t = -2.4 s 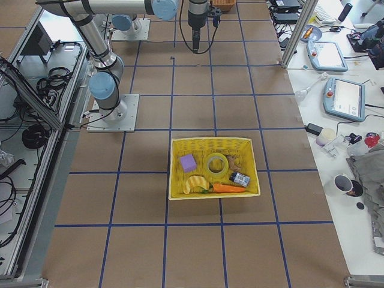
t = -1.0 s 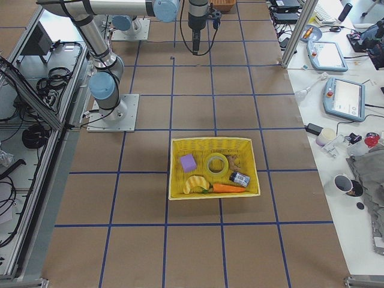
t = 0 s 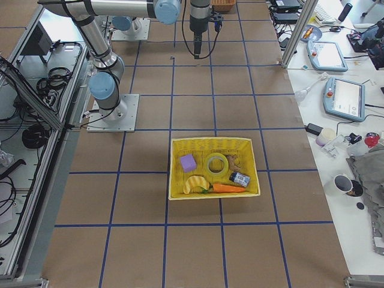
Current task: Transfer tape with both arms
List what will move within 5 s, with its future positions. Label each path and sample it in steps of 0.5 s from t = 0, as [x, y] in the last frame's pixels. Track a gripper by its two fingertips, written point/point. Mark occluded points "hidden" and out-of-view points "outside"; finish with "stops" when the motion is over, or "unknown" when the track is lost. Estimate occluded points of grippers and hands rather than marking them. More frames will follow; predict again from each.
robot's right gripper: [197, 47]/[196, 59] [197, 47]/[197, 58] [196, 46]/[196, 58] [195, 46]/[195, 58] [194, 47]/[194, 59] [194, 47]/[193, 59] [193, 48]/[193, 60] [192, 49]/[192, 61] [193, 49]/[192, 61] [196, 50]/[196, 62] [206, 74]/[206, 87]

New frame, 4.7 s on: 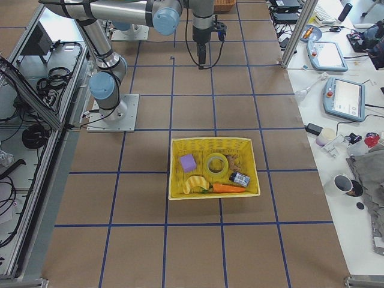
yellow tape roll: [217, 164] [217, 164] [217, 164] [217, 164] [217, 164] [219, 151] [222, 135] [220, 111] [210, 75] [201, 63] [193, 61]
robot's right gripper: [199, 56]/[200, 68] [214, 92]/[212, 106] [230, 130]/[226, 146] [230, 145]/[225, 161] [227, 151]/[222, 165] [225, 156]/[224, 160] [227, 142]/[226, 146] [229, 98]/[226, 101] [218, 64]/[215, 66] [205, 56]/[203, 58] [197, 56]/[195, 58]

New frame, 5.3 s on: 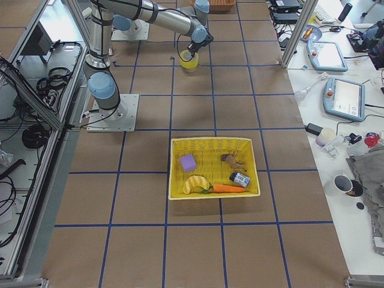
yellow tape roll: [189, 59] [188, 61] [187, 63] [187, 63] [187, 63] [187, 63] [187, 63] [187, 63] [187, 63] [193, 53] [200, 43]
robot's left gripper: outside outside outside outside outside [203, 1]/[203, 9] [198, 32]/[198, 41] [191, 46]/[191, 54] [190, 53]/[189, 60] [189, 58]/[189, 61] [198, 45]/[198, 47]
robot's right gripper: [194, 56]/[192, 58] [192, 59]/[190, 60] [200, 50]/[192, 56] [215, 47]/[206, 55] [214, 52]/[209, 61] [210, 48]/[207, 58] [209, 50]/[208, 61] stops

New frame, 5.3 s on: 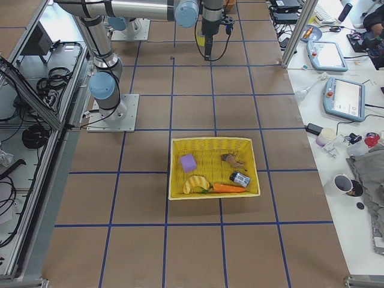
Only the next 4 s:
robot's left gripper: [208, 25]/[209, 27] outside outside outside outside outside outside/[218, 0] outside outside

